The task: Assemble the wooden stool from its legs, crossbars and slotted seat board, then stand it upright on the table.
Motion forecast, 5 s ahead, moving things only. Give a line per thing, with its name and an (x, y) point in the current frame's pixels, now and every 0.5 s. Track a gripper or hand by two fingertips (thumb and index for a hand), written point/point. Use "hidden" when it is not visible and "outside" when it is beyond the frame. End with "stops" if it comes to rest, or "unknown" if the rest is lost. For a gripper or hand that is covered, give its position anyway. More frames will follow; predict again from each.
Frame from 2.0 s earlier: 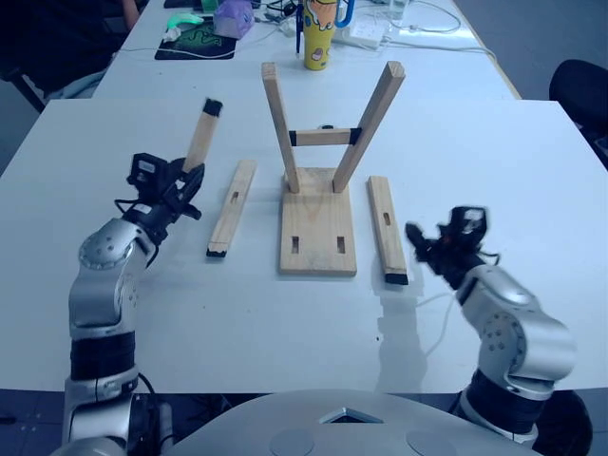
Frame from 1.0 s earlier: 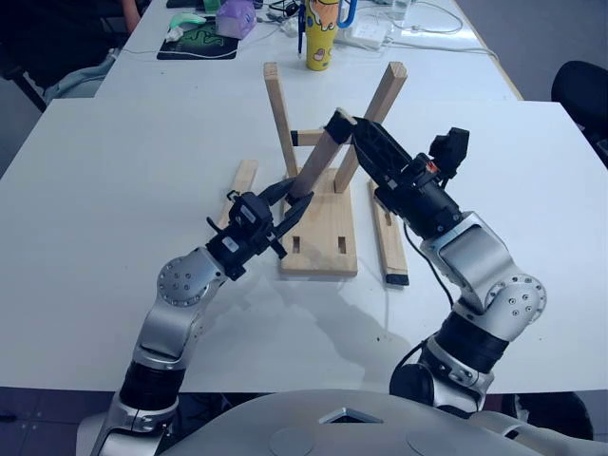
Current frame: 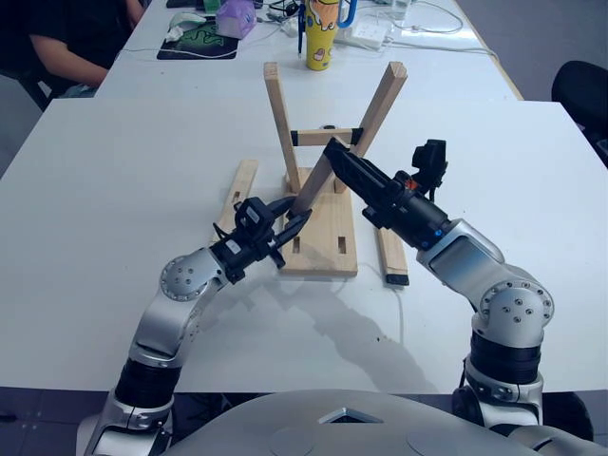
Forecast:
short wooden crossbar with black ends: (316, 180) (322, 185) (348, 189) (370, 192) (391, 194) (411, 197) (416, 196) (417, 205) (416, 209) stops
slotted wooden leg: (389, 229) (389, 229) (389, 229) (389, 229) (389, 229) (389, 229) (388, 229) (394, 237) stops
left gripper: (296, 197)/(312, 210) (301, 201)/(316, 215) (282, 170)/(307, 189) (272, 157)/(302, 179) (268, 157)/(299, 179) (265, 157)/(296, 179) (265, 155)/(297, 177) (273, 160)/(304, 184) (279, 160)/(310, 185) (276, 157)/(308, 181) (270, 154)/(304, 177)
right gripper: (324, 150)/(333, 139) (325, 152)/(340, 145) (355, 159)/(369, 152) (381, 164)/(394, 158) (404, 168)/(417, 163) (427, 172)/(441, 169) (430, 172)/(445, 169) (424, 182)/(439, 179) (421, 187)/(435, 183) (427, 153)/(443, 151) (437, 110)/(453, 110)
human hand: outside outside (132, 2)/(139, 6) outside outside outside outside (172, 1)/(182, 1) stops

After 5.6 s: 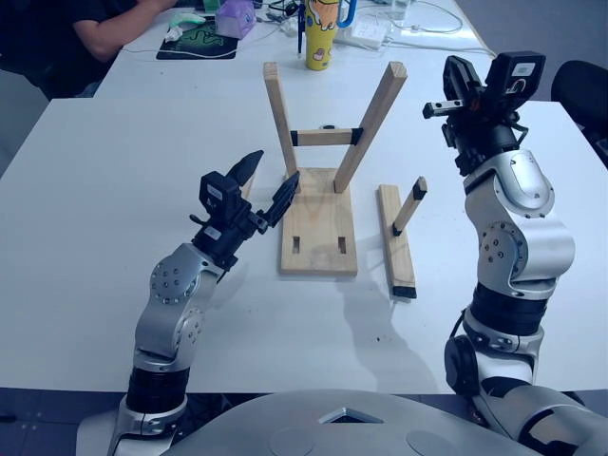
short wooden crossbar with black ends: (409, 206) (409, 208) (409, 210) (409, 210) (409, 211) (409, 211) (416, 219) (446, 249) (447, 238) (460, 229) (473, 220)
slotted wooden leg: (397, 240) (397, 240) (396, 240) (396, 240) (395, 240) (395, 240) (398, 241) (406, 243) (404, 239) (417, 226) (429, 213)
left gripper: (263, 150)/(299, 171) (262, 150)/(297, 171) (260, 150)/(295, 170) (254, 154)/(290, 172) (248, 157)/(285, 174) (242, 160)/(280, 176) (239, 163)/(276, 179) (245, 159)/(281, 176) (246, 156)/(281, 173) (244, 158)/(276, 169) (241, 161)/(272, 164)
right gripper: (448, 58)/(465, 62) (457, 48)/(475, 56) (466, 38)/(485, 49) (452, 108)/(469, 114) (437, 178)/(454, 179) (419, 236)/(438, 232) (391, 244)/(419, 239) (381, 260)/(412, 258) (384, 254)/(412, 253) (395, 240)/(425, 238) (406, 226)/(438, 222)
human hand: (170, 0)/(180, 0) (170, 0)/(179, 0) (169, 0)/(179, 0) (153, 8)/(162, 9) (138, 16)/(146, 19) (123, 24)/(131, 30) (115, 34)/(123, 43) (109, 34)/(119, 46) (108, 34)/(119, 45) (114, 32)/(122, 41) (120, 30)/(126, 38)

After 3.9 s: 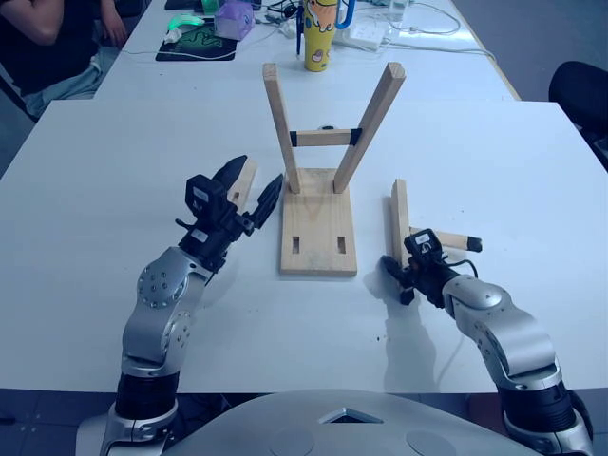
short wooden crossbar with black ends: (445, 239) (458, 231) (470, 222) (460, 243) (457, 250) (462, 247) (485, 233) (492, 200) (461, 172) (412, 157) (388, 161)
slotted wooden leg: (402, 241) (414, 228) (427, 215) (419, 237) (416, 244) (420, 242) (441, 231) (444, 211) (411, 194) (361, 184) (342, 193)
left gripper: (247, 156)/(282, 174) (244, 158)/(277, 170) (242, 160)/(273, 165) (244, 162)/(275, 166) (243, 172)/(272, 175) (250, 171)/(280, 174) (246, 164)/(276, 167) (247, 147)/(263, 143) (271, 145)/(277, 137) (307, 157)/(314, 151) (317, 155)/(325, 150)
right gripper: (382, 256)/(409, 256) (393, 243)/(422, 241) (403, 229)/(435, 225) (397, 244)/(430, 236) (394, 248)/(430, 248) (401, 263)/(432, 268) (427, 253)/(452, 252) (438, 238)/(462, 234) (413, 227)/(437, 220) (370, 220)/(394, 211) (354, 224)/(374, 213)

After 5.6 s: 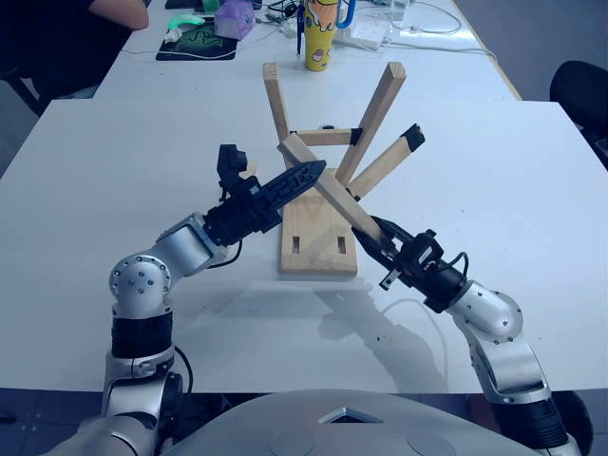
short wooden crossbar with black ends: (384, 164) (351, 146) (318, 127) (326, 148) (334, 169) (342, 190) (335, 197) (329, 204) (322, 208) (317, 206) (312, 198)
slotted wooden leg: (339, 197) (302, 176) (265, 156) (274, 167) (283, 179) (292, 190) (285, 198) (278, 206) (270, 211) (264, 207) (259, 199)
wooden stool seat with two legs attached: (323, 185) (323, 185) (323, 185) (322, 181) (322, 178) (321, 174) (314, 176) (307, 178) (302, 178) (299, 174) (295, 169)
left gripper: (318, 165)/(326, 162) (280, 145)/(287, 140) (242, 125)/(249, 119) (256, 134)/(266, 140) (270, 143)/(283, 162) (284, 152)/(300, 183) (285, 168)/(298, 201) (286, 183)/(296, 218) (287, 193)/(295, 229) outside (214, 208)/(225, 201)
right gripper: (351, 227)/(371, 216) (348, 249)/(363, 228) (344, 272)/(355, 241) (344, 264)/(356, 235) (344, 256)/(356, 229) (344, 249)/(356, 222) (340, 249)/(353, 223) (337, 250)/(349, 223) (333, 251)/(346, 225) (330, 253)/(345, 230) (325, 250)/(343, 231)

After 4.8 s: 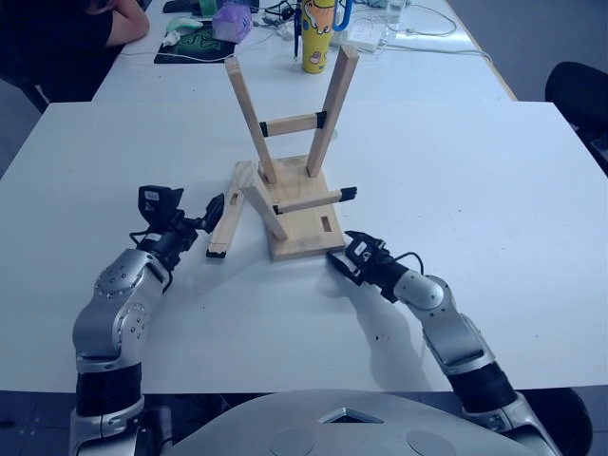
short wooden crossbar with black ends: (314, 200) (308, 195) (302, 190) stops
slotted wooden leg: (261, 201) (255, 194) (248, 187) stops
slotted wooden leg: (231, 209) (231, 208) (232, 207) hidden hidden (399, 76) (395, 153) (395, 181) (397, 193) (393, 199) (397, 205)
left gripper: (215, 202)/(222, 194) (212, 217)/(228, 211) (209, 231)/(235, 228) (168, 126)/(195, 124) (127, 21)/(155, 21) (267, 122)/(298, 140) (312, 207)/(336, 232) (314, 228)/(333, 253) (314, 236)/(329, 261) (311, 238)/(326, 264) (307, 229)/(320, 259)
right gripper: (327, 252)/(345, 232) (322, 248)/(341, 231) (316, 245)/(336, 230) (372, 188)/(386, 181) (427, 130)/(436, 131) (418, 139)/(431, 146) (416, 166)/(427, 157) (415, 177)/(427, 167) (414, 185)/(427, 179) (410, 186)/(424, 181) (414, 190)/(427, 184)

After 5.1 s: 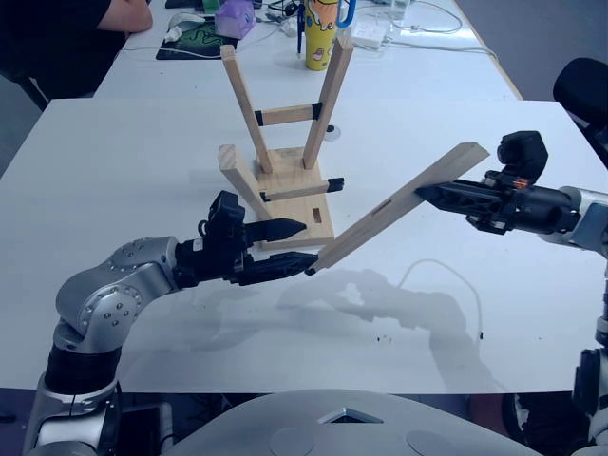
short wooden crossbar with black ends: (302, 190) (302, 190) (301, 187) (280, 183) (273, 181) (275, 181) (274, 181) (272, 182) (269, 184) (261, 181) (254, 181)
slotted wooden leg: (248, 187) (248, 187) (247, 183) (225, 175) (218, 172) (219, 171) (219, 171) (217, 172) (213, 175) (206, 172) (199, 174)
slotted wooden leg: (398, 206) (438, 194) (432, 196) (392, 173) (366, 166) (348, 168) (341, 165) (334, 167) (327, 175) (317, 172) (307, 174)
wooden stool seat with two legs attached: (290, 162) (290, 162) (289, 162) (281, 157) (279, 156) (280, 156) (280, 156) (277, 158) (274, 161) (269, 161) (261, 162)
left gripper: (306, 226)/(318, 257) (307, 234)/(318, 247) (302, 237)/(308, 231) (282, 235)/(288, 227) stops
right gripper: (415, 191)/(427, 184) (453, 180)/(465, 175) (447, 183)/(459, 177) (406, 165)/(420, 157) (376, 161)/(392, 147) (353, 166)/(372, 144) (344, 165)/(362, 139) (335, 170)/(352, 140) (325, 181)/(342, 149) (313, 176)/(329, 152) (302, 179)/(318, 154)

